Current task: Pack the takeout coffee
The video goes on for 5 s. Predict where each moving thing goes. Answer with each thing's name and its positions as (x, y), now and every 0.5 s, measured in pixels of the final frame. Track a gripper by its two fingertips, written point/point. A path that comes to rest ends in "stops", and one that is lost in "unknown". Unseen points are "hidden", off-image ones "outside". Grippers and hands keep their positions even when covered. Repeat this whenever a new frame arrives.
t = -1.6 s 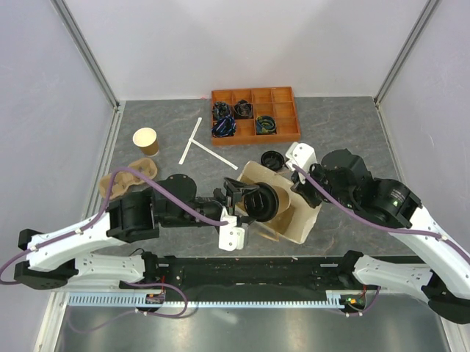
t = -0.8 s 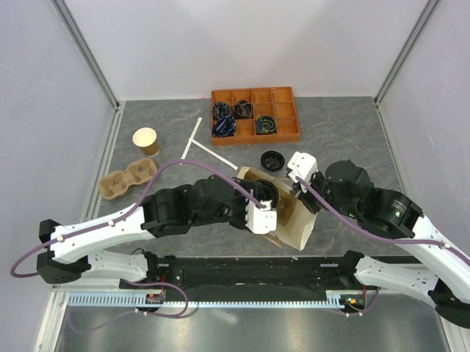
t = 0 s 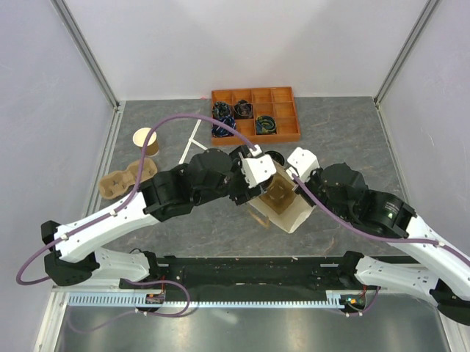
tan paper bag: (278, 197) (272, 195) (266, 192) (260, 191) (255, 189) (253, 187) (253, 187) (256, 190) (262, 188) (263, 195) (260, 198)
coffee cup with black lid: (259, 181) (258, 178) (256, 172) (253, 177) (249, 182) (252, 193) (255, 198) (257, 196) (261, 194) hidden (264, 205)
brown pulp cup carrier: (275, 193) (268, 194) (261, 194) (256, 195) (252, 196) (255, 190) (258, 187) (259, 188) (264, 188) hidden hidden
robot's left gripper: (251, 164)/(261, 185) (253, 164)/(265, 185) (242, 158)/(256, 176) (244, 150)/(258, 167) (239, 169)/(251, 186) (244, 180)/(252, 199) (251, 185)/(258, 205) (258, 180)/(264, 200) (260, 181)/(266, 201) (264, 183)/(268, 203) (263, 195)/(260, 216)
robot's right gripper: (295, 179)/(295, 179) (284, 176)/(284, 176) (273, 171)/(273, 171) (270, 168)/(270, 168) (271, 183)/(271, 183) (272, 187)/(272, 187) (278, 191)/(278, 191) (279, 190)/(279, 190) (285, 187)/(285, 187) (279, 194)/(279, 194) (273, 198)/(273, 198)

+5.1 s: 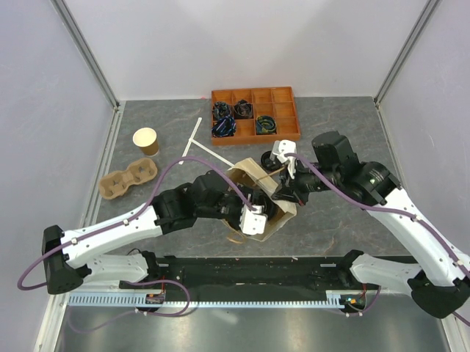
tan paper bag: (259, 198) (254, 205) (253, 210) (253, 214) (253, 216) (256, 205) (258, 196) (260, 191) stops
coffee cup with black lid: (264, 205) (264, 205) (266, 211) (267, 215) (270, 215) (273, 207) (274, 197) (274, 192) stops
robot's left gripper: (263, 195)/(260, 217) (264, 195)/(256, 216) (266, 202)/(258, 221) (267, 204)/(259, 222) (268, 205)/(260, 223) (270, 200)/(263, 218) (271, 197)/(263, 214) (272, 192)/(265, 210) (272, 191)/(266, 208) (271, 189)/(264, 212) (268, 188)/(262, 212)
robot's right gripper: (272, 196)/(272, 196) (268, 190)/(268, 190) (266, 197)/(266, 197) (265, 201)/(265, 201) (264, 201)/(264, 200) (265, 199)/(264, 191) (266, 185)/(266, 185) (267, 178)/(267, 178) (267, 177)/(267, 177) (266, 175)/(266, 175) (264, 174)/(264, 174)

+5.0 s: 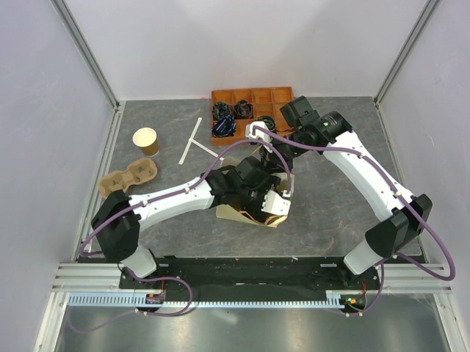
tan paper bag: (256, 191) (254, 192) (252, 193) (249, 195) (246, 197) (245, 198) (248, 197) (251, 195) stops
coffee cup with black lid: (271, 191) (269, 191) (268, 191) (265, 193) (262, 195) (261, 195) (264, 195) (265, 195) stops
robot's left gripper: (268, 188)/(261, 212) (266, 189)/(260, 214) (265, 189)/(259, 214) (261, 190)/(256, 216) (260, 191)/(255, 216) (259, 191)/(254, 216) (259, 189)/(254, 214) (257, 180)/(254, 205) (258, 175)/(255, 201) (258, 183)/(255, 204) (259, 181)/(256, 203)
robot's right gripper: (264, 174)/(264, 174) (262, 174)/(262, 174) (260, 174)/(260, 174) (257, 174)/(257, 174) (255, 176)/(255, 176) (254, 176)/(254, 176) (254, 173)/(254, 173) (263, 172)/(263, 172) stops

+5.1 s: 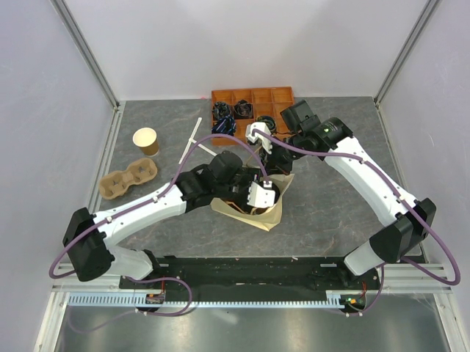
robot's left gripper: (259, 180)/(256, 202) (257, 173)/(256, 194) (252, 171)/(253, 190) (251, 172)/(252, 188) (247, 164)/(251, 185) (246, 164)/(251, 185) (244, 164)/(251, 186) (237, 161)/(245, 179) (235, 154)/(246, 173) (234, 142)/(247, 163) (209, 103)/(229, 118)
robot's right gripper: (264, 173)/(264, 173) (265, 173)/(265, 173) (266, 173)/(266, 173) (266, 172)/(266, 172) (267, 172)/(267, 172) (267, 170)/(267, 170) (268, 170)/(268, 170) (268, 173)/(268, 173) (269, 174)/(269, 174) (269, 174)/(269, 174) (274, 171)/(274, 171)

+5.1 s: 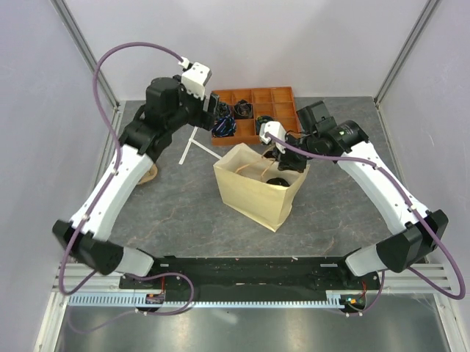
tan paper bag: (259, 187) (275, 175) (285, 176) stops
coffee cup with black lid: (276, 191) hidden hidden hidden (301, 187) stops
white wrapped straw: (214, 154) (214, 154) (214, 154) (214, 154) (210, 156) (205, 160) (204, 161) (212, 126) (250, 104) (274, 125) (280, 153)
robot's left gripper: (198, 100)/(219, 111) (184, 119)/(203, 124) (188, 137)/(204, 135) (191, 147)/(206, 144) (195, 150)/(207, 147) (199, 149)/(202, 149) (204, 152)/(204, 152) (209, 103)/(209, 103) (255, 81)/(255, 81) (284, 105)/(284, 105) (283, 144)/(283, 146)
robot's right gripper: (279, 168)/(279, 168) (295, 156)/(295, 156) (302, 151)/(302, 151) (302, 151)/(302, 151) (303, 155)/(305, 151) (302, 157)/(308, 146) (299, 161)/(311, 142) (298, 157)/(313, 137) (304, 153)/(321, 133) (315, 152)/(335, 131) (315, 148)/(337, 128)

